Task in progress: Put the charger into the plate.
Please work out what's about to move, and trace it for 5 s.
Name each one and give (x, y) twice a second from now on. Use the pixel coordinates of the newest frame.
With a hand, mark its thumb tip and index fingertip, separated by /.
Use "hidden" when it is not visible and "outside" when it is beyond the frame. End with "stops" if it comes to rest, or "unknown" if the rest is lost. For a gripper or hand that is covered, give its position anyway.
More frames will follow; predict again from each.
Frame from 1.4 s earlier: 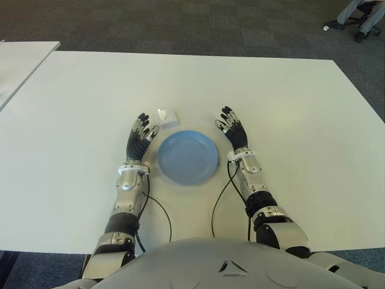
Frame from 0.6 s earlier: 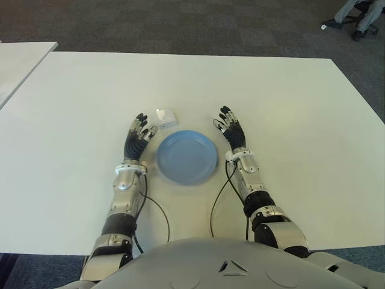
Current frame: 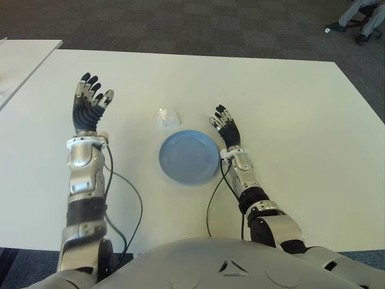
white charger: (168, 119) (168, 119) (168, 119) (168, 119) (168, 119) (165, 118) (160, 117) (156, 117) (152, 120) (149, 126) (146, 132)
left robot hand: (111, 91)/(88, 74) (133, 107)/(120, 86) (155, 124)/(153, 99) (161, 134)/(172, 109) (159, 137)/(177, 120) (155, 137)/(174, 124) (149, 138)/(168, 124) (144, 140)/(163, 125) (143, 150)/(158, 128) (140, 160)/(153, 134) (139, 167)/(150, 139)

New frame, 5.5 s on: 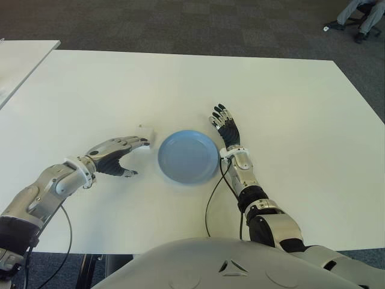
left robot hand: (137, 173)/(149, 144) (141, 147)/(137, 113) (146, 129)/(129, 95) (150, 117)/(124, 85) (159, 113)/(128, 85) (164, 122)/(132, 103) (165, 132)/(134, 117) (166, 140)/(137, 126) (166, 142)/(137, 129) (165, 141)/(136, 126) (164, 138)/(136, 121)

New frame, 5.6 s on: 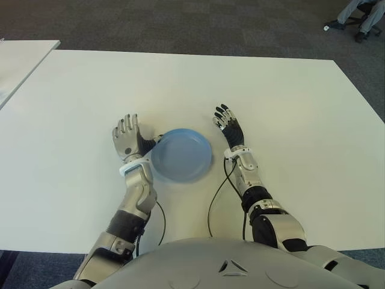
left robot hand: (162, 135)/(135, 114) (162, 135)/(135, 113) (162, 133)/(134, 112) (160, 132)/(131, 111) (157, 128)/(127, 109) (154, 127)/(124, 109) (152, 126)/(123, 110) (153, 128)/(124, 112) (154, 130)/(125, 115) (155, 132)/(128, 117) (159, 135)/(132, 119)

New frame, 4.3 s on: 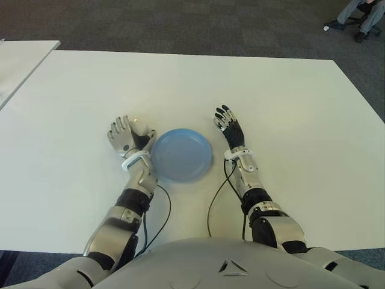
left robot hand: (154, 131)/(126, 116) (157, 134)/(130, 118) (157, 136)/(131, 118) (155, 136)/(128, 118) (154, 135)/(127, 119) (154, 133)/(128, 122) (155, 132)/(129, 125) (154, 130)/(130, 125) (154, 130)/(131, 126) (154, 132)/(132, 128) (152, 125)/(130, 119)

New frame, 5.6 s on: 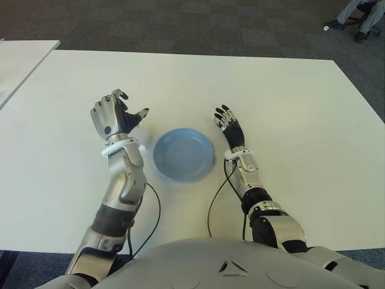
left robot hand: (148, 110)/(127, 98) (152, 111)/(130, 100) (157, 122)/(133, 109) (161, 131)/(136, 115) (164, 129)/(136, 110) (164, 128)/(136, 110) (164, 128)/(135, 110) (162, 128)/(133, 110) (161, 117)/(129, 98) (161, 111)/(128, 91) (161, 110)/(128, 90)

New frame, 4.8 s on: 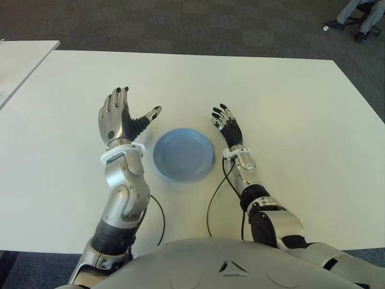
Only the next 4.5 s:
white charger: (140, 138) (140, 138) (140, 138) (141, 135) (141, 133) (141, 133) (140, 132) (138, 131) (135, 130) (133, 130)
left robot hand: (161, 107)/(127, 87) (161, 114)/(130, 95) (162, 131)/(137, 114) (158, 133)/(135, 116) (158, 129)/(134, 112) (158, 129)/(134, 112) (157, 128)/(132, 112) (151, 126)/(122, 113) (148, 129)/(119, 118) (146, 132)/(117, 123)

